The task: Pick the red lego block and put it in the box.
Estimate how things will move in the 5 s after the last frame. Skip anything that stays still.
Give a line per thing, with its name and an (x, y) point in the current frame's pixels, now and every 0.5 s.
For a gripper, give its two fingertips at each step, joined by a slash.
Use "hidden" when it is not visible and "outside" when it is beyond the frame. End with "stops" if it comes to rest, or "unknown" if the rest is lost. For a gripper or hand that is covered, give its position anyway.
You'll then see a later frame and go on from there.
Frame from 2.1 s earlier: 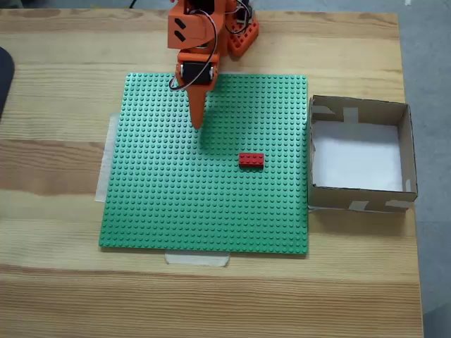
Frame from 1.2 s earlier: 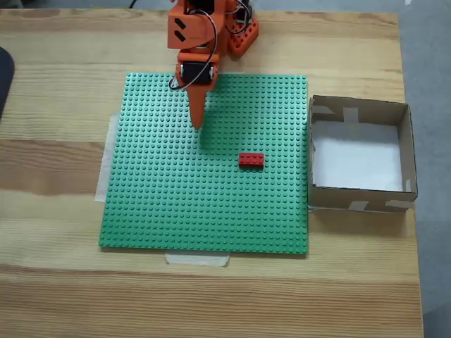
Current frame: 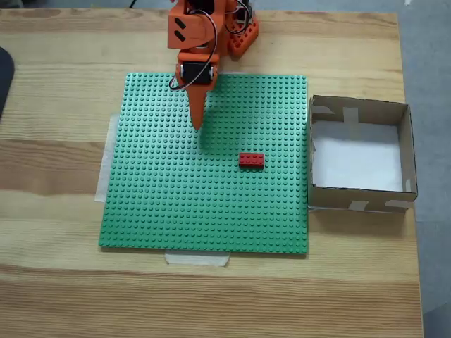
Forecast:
orange gripper: (197, 128)/(197, 125) (197, 128)/(197, 125) (197, 128)/(197, 125) (197, 128)/(197, 125) (197, 128)/(197, 125) (197, 128)/(197, 125) (197, 128)/(197, 125) (197, 128)/(197, 125) (197, 128)/(198, 125) (200, 126)/(201, 123) (200, 115)/(201, 111)

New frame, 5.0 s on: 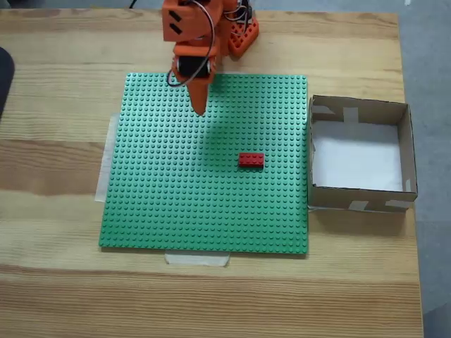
orange gripper: (200, 115)/(201, 111) (203, 108)/(204, 105) (211, 111)/(212, 107) (224, 125)/(224, 120) (237, 145)/(238, 134) (243, 160)/(245, 140) (242, 170)/(245, 144) (245, 177)/(247, 151) (246, 177)/(248, 153) (247, 178)/(249, 156) (248, 177)/(249, 157)

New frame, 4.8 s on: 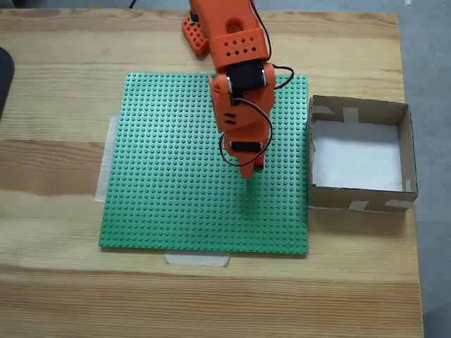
red lego block: (251, 160) (251, 160) (251, 161) (251, 161) (252, 151) (265, 140) (303, 128) (334, 117) (351, 119) (354, 131) (356, 137)
orange gripper: (247, 178)/(249, 157) (248, 174)/(249, 157) (249, 171)/(249, 157) (249, 167)/(249, 156) (250, 158)/(250, 148) (263, 148)/(263, 138) (302, 134)/(300, 125) (335, 123)/(330, 114) (354, 125)/(348, 116) (358, 136)/(351, 128) (361, 142)/(354, 134)

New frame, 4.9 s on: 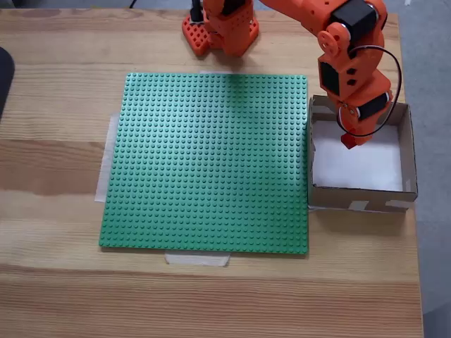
red lego block: (355, 137) (358, 135) (361, 154) (363, 174) (364, 185) stops
orange gripper: (360, 143)/(353, 134) (364, 140)/(356, 132) (366, 142)/(357, 133) (369, 144)/(357, 133) (368, 143)/(355, 130) (349, 131)/(339, 119) (306, 115)/(302, 109) (254, 112)/(253, 108) (211, 113)/(212, 110) (206, 123)/(207, 120) (208, 124)/(209, 121)

